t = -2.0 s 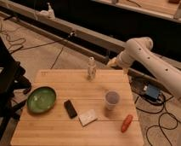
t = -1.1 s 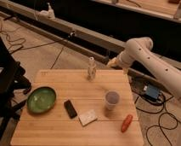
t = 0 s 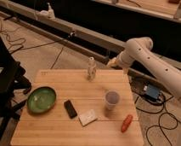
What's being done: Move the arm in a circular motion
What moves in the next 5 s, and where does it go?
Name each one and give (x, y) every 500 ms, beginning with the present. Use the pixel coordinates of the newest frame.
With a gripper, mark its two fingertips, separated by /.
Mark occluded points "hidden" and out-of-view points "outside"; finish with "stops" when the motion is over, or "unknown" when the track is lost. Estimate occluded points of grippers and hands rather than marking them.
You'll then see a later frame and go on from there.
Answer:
robot's right gripper: (123, 74)/(108, 67) (122, 65)/(115, 63) (116, 60)/(115, 60) (109, 66)/(108, 66) (111, 73)/(110, 73) (124, 69)/(123, 68) (117, 64)/(115, 64) (105, 71)/(103, 71) (114, 77)/(113, 76) (129, 68)/(128, 67) (119, 62)/(118, 62)

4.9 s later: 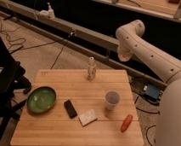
robot's right gripper: (123, 62)/(122, 62) (108, 70)/(107, 70) (119, 75)/(118, 75) (134, 69)/(132, 68) (121, 66)/(120, 66) (110, 71)/(109, 71) (121, 76)/(120, 76) (130, 70)/(129, 70) (116, 69)/(114, 69) (107, 74)/(105, 74) (113, 74)/(112, 74)

